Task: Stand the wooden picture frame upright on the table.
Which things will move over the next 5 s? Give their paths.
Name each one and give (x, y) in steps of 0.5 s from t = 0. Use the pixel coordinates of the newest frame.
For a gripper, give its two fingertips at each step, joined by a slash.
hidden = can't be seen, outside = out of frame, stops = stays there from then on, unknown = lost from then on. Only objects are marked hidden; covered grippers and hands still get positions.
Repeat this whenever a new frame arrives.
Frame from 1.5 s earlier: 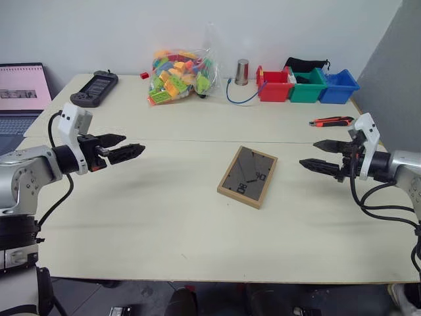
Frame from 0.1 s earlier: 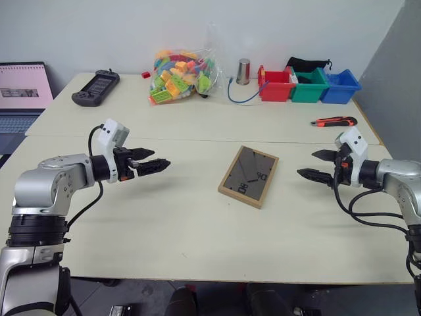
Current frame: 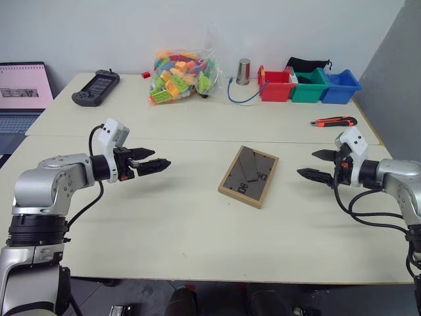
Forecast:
wooden picture frame: (249, 177) (250, 177) (251, 177) (253, 177) (231, 180) (205, 188) stops
left gripper: (171, 163)/(155, 152) (192, 164)/(181, 157) (214, 165)/(207, 161) (234, 167)/(230, 166) (211, 171)/(209, 170) (184, 186)/(181, 185) (180, 190)/(178, 189) (182, 190)/(180, 188) (162, 194)/(159, 193) (179, 190)/(174, 193) (187, 196)/(181, 199)
right gripper: (297, 171)/(312, 154) (291, 174)/(301, 162) (284, 176)/(290, 170) (276, 178)/(278, 176) (253, 182)/(256, 181) (228, 184)/(231, 182) (225, 184)/(228, 183) (226, 187)/(229, 186) (246, 189)/(249, 188) (246, 188)/(249, 188) (239, 189)/(241, 188)

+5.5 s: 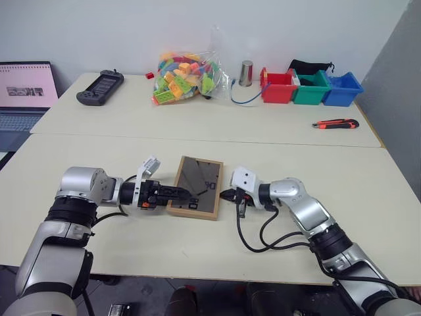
wooden picture frame: (197, 188) (192, 188) (198, 184) (204, 161) (207, 150) (207, 148) (210, 148) (212, 151) (213, 151) (215, 162) (217, 163)
left gripper: (192, 195)/(186, 199) (195, 201)/(189, 203) (196, 197)/(192, 199) (202, 176)/(198, 179) (207, 167)/(203, 171) (207, 167)/(203, 171) (208, 167)/(204, 171) (210, 166)/(207, 170) (210, 163)/(207, 168) (213, 173)/(209, 177) (215, 174)/(210, 178)
right gripper: (219, 195)/(222, 194) (216, 195)/(218, 194) (219, 194)/(221, 193) (235, 168)/(240, 160) (217, 152)/(225, 140) (202, 146)/(209, 142) (207, 150)/(213, 147) (225, 144)/(228, 149) (247, 132)/(245, 153) (228, 140)/(232, 161) (225, 146)/(229, 159)

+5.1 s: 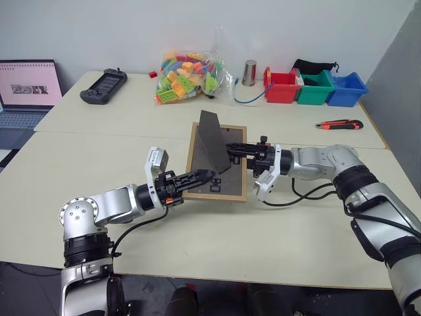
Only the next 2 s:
wooden picture frame: (217, 163) (213, 155) (209, 145) (204, 136) (203, 145)
left gripper: (215, 173)/(210, 178) (204, 170)/(194, 170) (190, 166)/(175, 159) (176, 161)/(155, 148) (178, 167)/(156, 151)
right gripper: (225, 147)/(230, 159) (219, 148)/(225, 154) (211, 149)/(219, 150) (204, 151)/(213, 145) (199, 160)/(208, 154)

